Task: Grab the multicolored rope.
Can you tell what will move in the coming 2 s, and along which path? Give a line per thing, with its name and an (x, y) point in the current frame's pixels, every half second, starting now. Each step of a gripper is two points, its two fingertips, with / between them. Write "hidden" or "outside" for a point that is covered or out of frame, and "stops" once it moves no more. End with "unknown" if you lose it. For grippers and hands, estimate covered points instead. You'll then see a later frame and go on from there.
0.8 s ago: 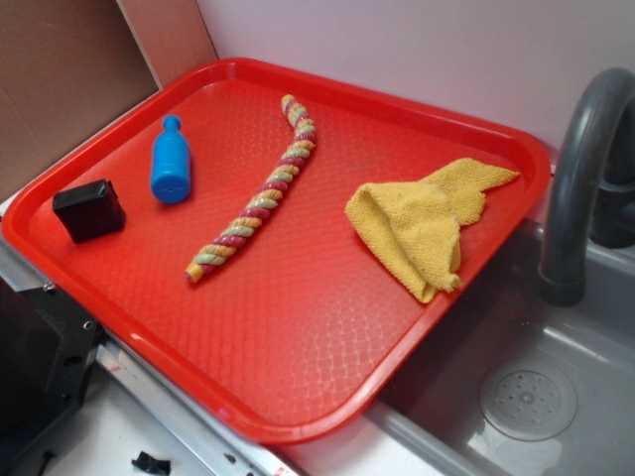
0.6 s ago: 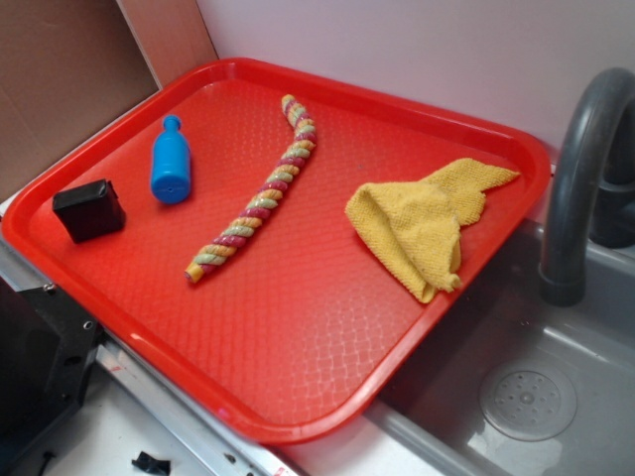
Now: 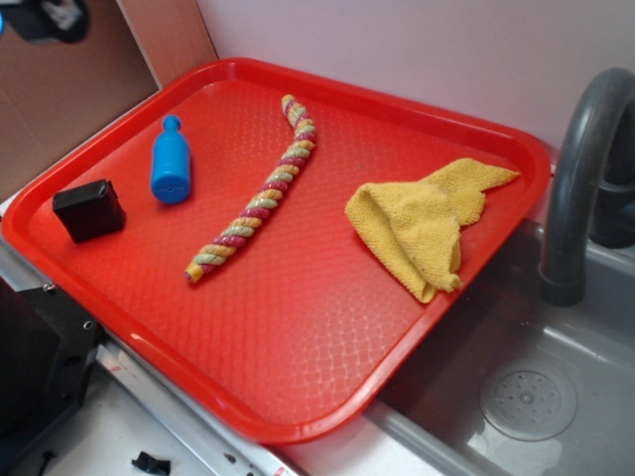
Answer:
robot's right gripper: outside/(63, 23) (154, 93)/(231, 83) (236, 168)/(307, 166) (249, 203)/(315, 206) (268, 203)/(311, 208)

